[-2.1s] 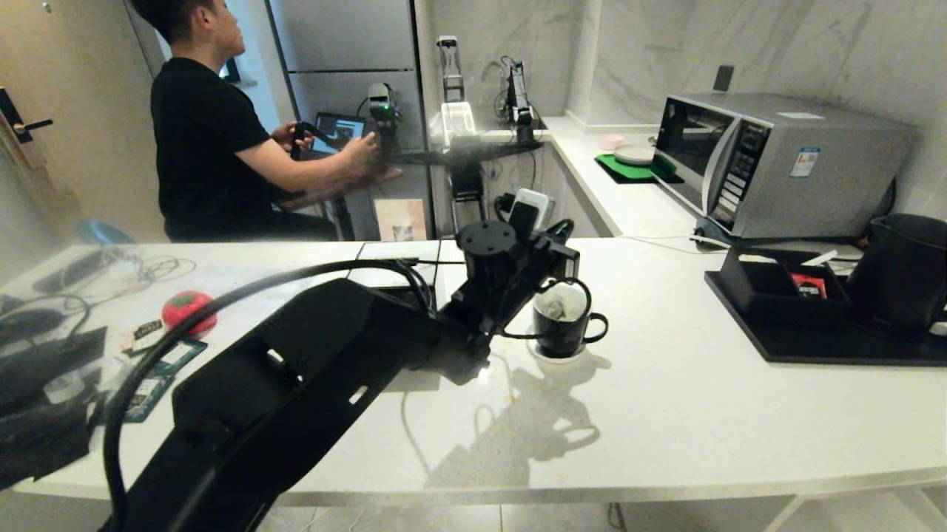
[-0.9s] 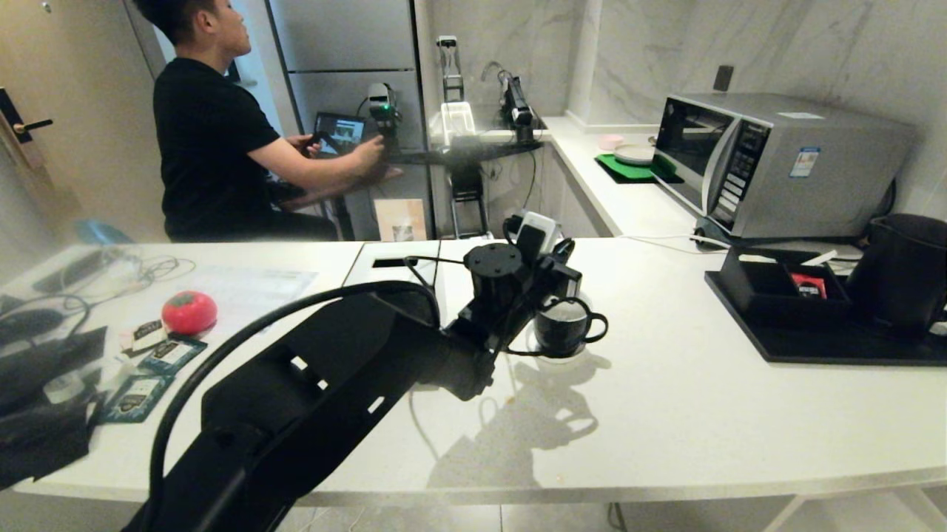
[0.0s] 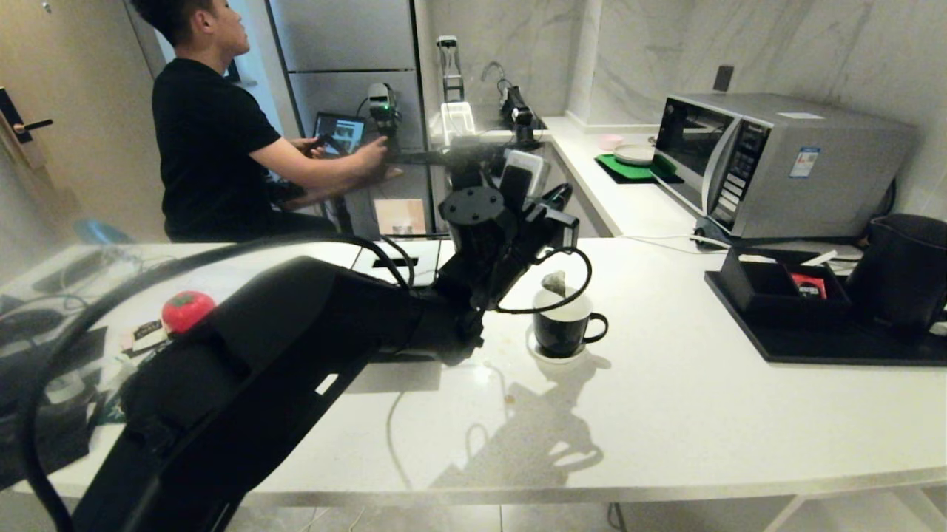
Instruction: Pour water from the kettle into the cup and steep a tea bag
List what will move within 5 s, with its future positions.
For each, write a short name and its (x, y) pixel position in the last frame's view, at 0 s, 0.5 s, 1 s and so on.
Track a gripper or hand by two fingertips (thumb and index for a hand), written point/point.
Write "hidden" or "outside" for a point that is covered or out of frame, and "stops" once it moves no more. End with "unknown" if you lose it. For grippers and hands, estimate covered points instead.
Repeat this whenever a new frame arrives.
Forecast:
tea bag: (553, 284) (555, 289) (559, 306) hidden hidden (558, 319) (553, 303) (546, 292) (540, 291) (540, 287) (530, 281)
hand on the right: (379, 140)/(388, 139) (373, 142)/(382, 140) (359, 133)/(370, 136) (351, 129)/(361, 134) (348, 130)/(354, 134) (349, 133)/(355, 140) (347, 126)/(360, 140) (342, 129)/(355, 140) (342, 104)/(349, 116) (353, 106)/(362, 118) (359, 110)/(368, 122)
hand on the left: (312, 139)/(324, 148) (309, 138)/(321, 146) (294, 130)/(308, 140) (280, 125)/(296, 137) (268, 121)/(286, 136) (270, 122)/(287, 136) (265, 121)/(283, 134) (267, 121)/(285, 134) (267, 121)/(286, 134) (282, 121)/(297, 133) (290, 123)/(305, 135)
robot's left gripper: (566, 188)/(568, 188) (566, 191)/(567, 192) (566, 215)/(567, 215) (561, 249)/(563, 249) (560, 257)/(562, 258) (560, 243)/(561, 243) (556, 210)/(558, 210) (557, 195)/(558, 195) (556, 191)/(557, 191) (551, 187)/(552, 188) (538, 183)/(540, 183)

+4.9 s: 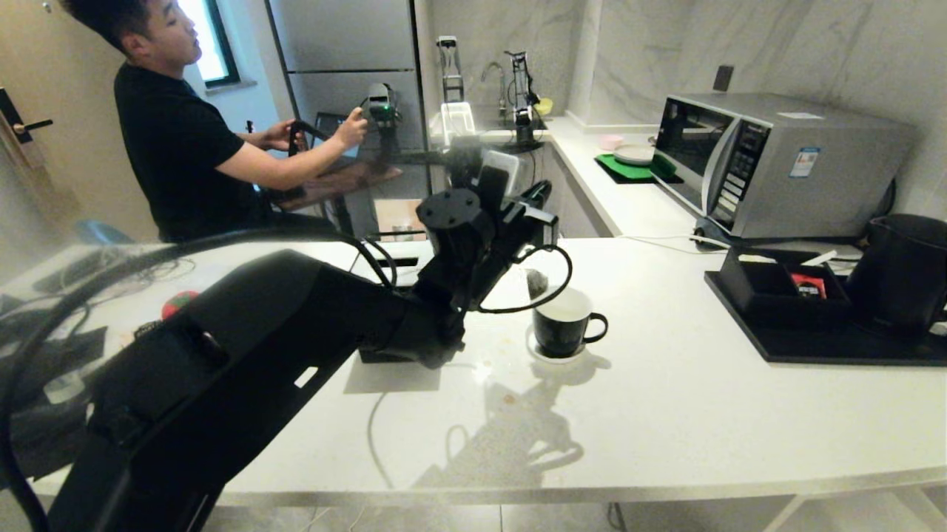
tea bag: (536, 282) (517, 280) (546, 306) (548, 304) (512, 272) (476, 239) (443, 210) (423, 211) (400, 222) (386, 240) (395, 251)
hand on the right: (358, 109)/(367, 121) (361, 112)/(370, 124) (361, 111)/(370, 123) (350, 104)/(359, 115) (342, 114)/(357, 112) outside outside outside outside (356, 138)/(366, 141) (359, 140)/(368, 144)
robot's left gripper: (543, 184)/(544, 184) (537, 187)/(538, 187) (560, 209)/(561, 209) (562, 204)/(564, 205) (528, 172)/(530, 173) (493, 130)/(494, 131) (459, 102)/(461, 102) (436, 100)/(437, 101) (423, 115)/(424, 115) (418, 146)/(419, 146) (416, 165)/(417, 166)

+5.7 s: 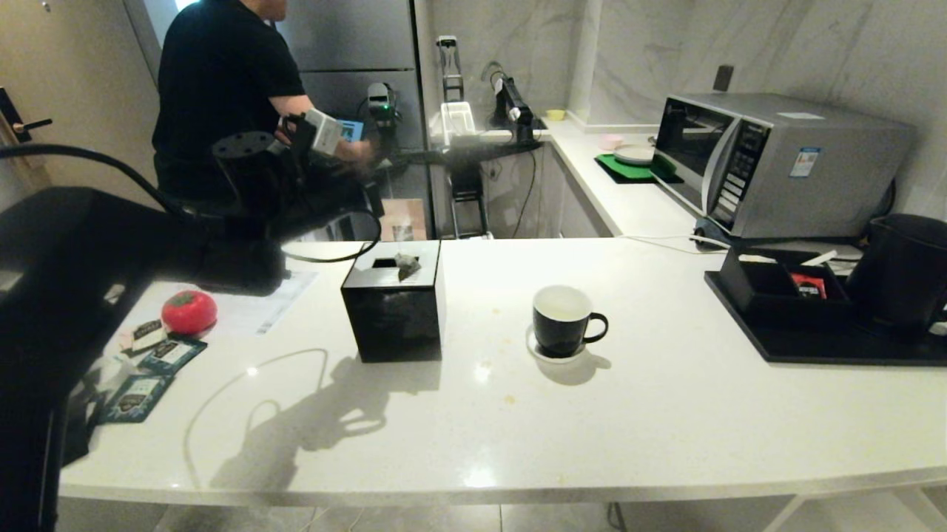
tea bag: (407, 266) (401, 238) (400, 257) (393, 261) hidden hidden hidden hidden hidden hidden hidden
hand on the right: (363, 142)/(371, 148) (361, 136)/(371, 141) (361, 126)/(371, 131) (344, 109)/(355, 113) (323, 96)/(334, 102) (306, 93)/(319, 99) (303, 94)/(315, 102) (324, 119)/(333, 131) (324, 142)/(335, 148) stops
robot's left gripper: (403, 162)/(404, 162) (400, 148)/(401, 148) (401, 159)/(402, 159) (397, 165)/(398, 166) (397, 179)/(398, 179) (397, 197)/(398, 198) (397, 197)/(398, 198) (396, 193)/(397, 194) (382, 178)/(407, 189) (376, 173)/(412, 189) (373, 168)/(413, 186)

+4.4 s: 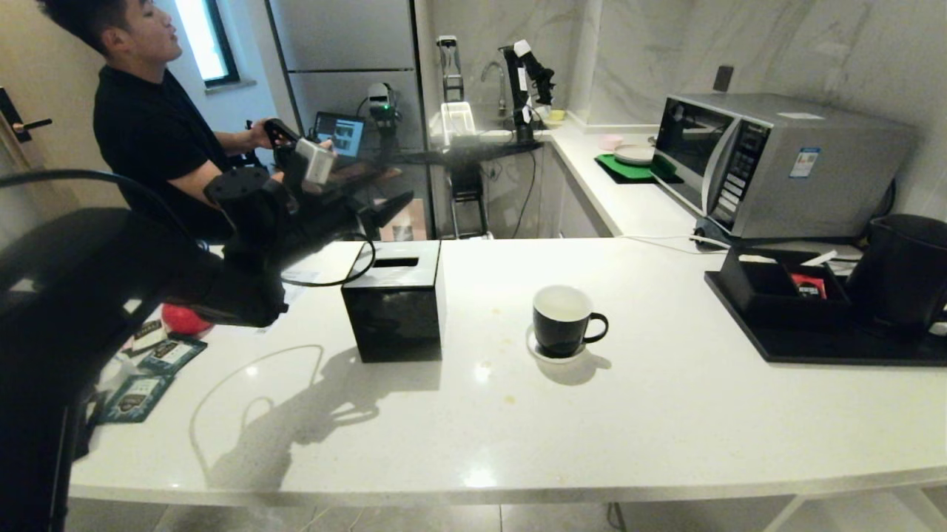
hand on the right: (324, 142)/(333, 148) (330, 143)/(338, 149) (333, 140)/(342, 149) (331, 140)/(340, 145) outside (334, 144)/(343, 150) (333, 111)/(340, 124) (337, 118)/(345, 131) (348, 129)/(355, 138) (352, 143)/(361, 150) (353, 141)/(361, 148)
robot's left gripper: (376, 173)/(411, 188) (374, 170)/(413, 187) (369, 156)/(412, 176) (361, 145)/(406, 165) (358, 137)/(383, 148) (351, 114)/(352, 114) (315, 139)/(317, 139) (256, 216)/(258, 216) (194, 299)/(197, 299) (151, 391)/(154, 391) (133, 487)/(136, 487)

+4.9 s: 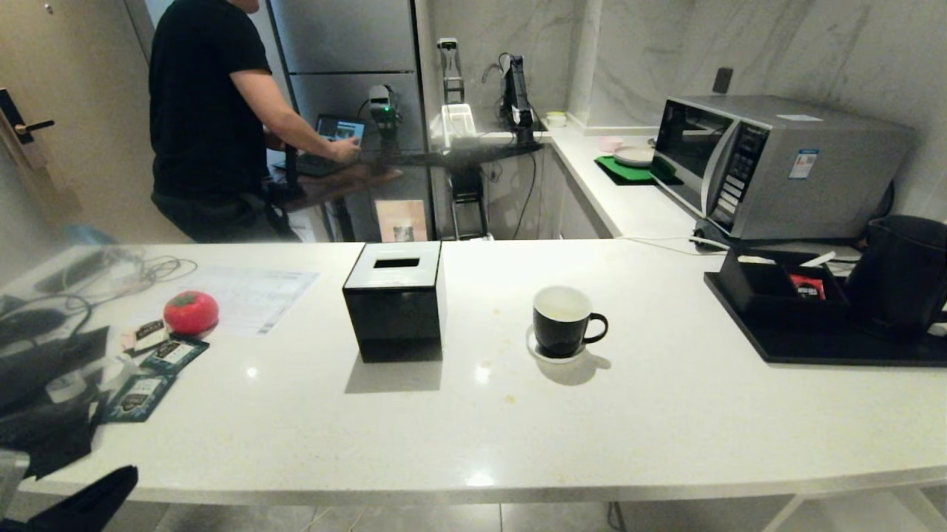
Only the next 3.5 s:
robot's left gripper: (134, 475)/(137, 475) outside outside outside outside stops

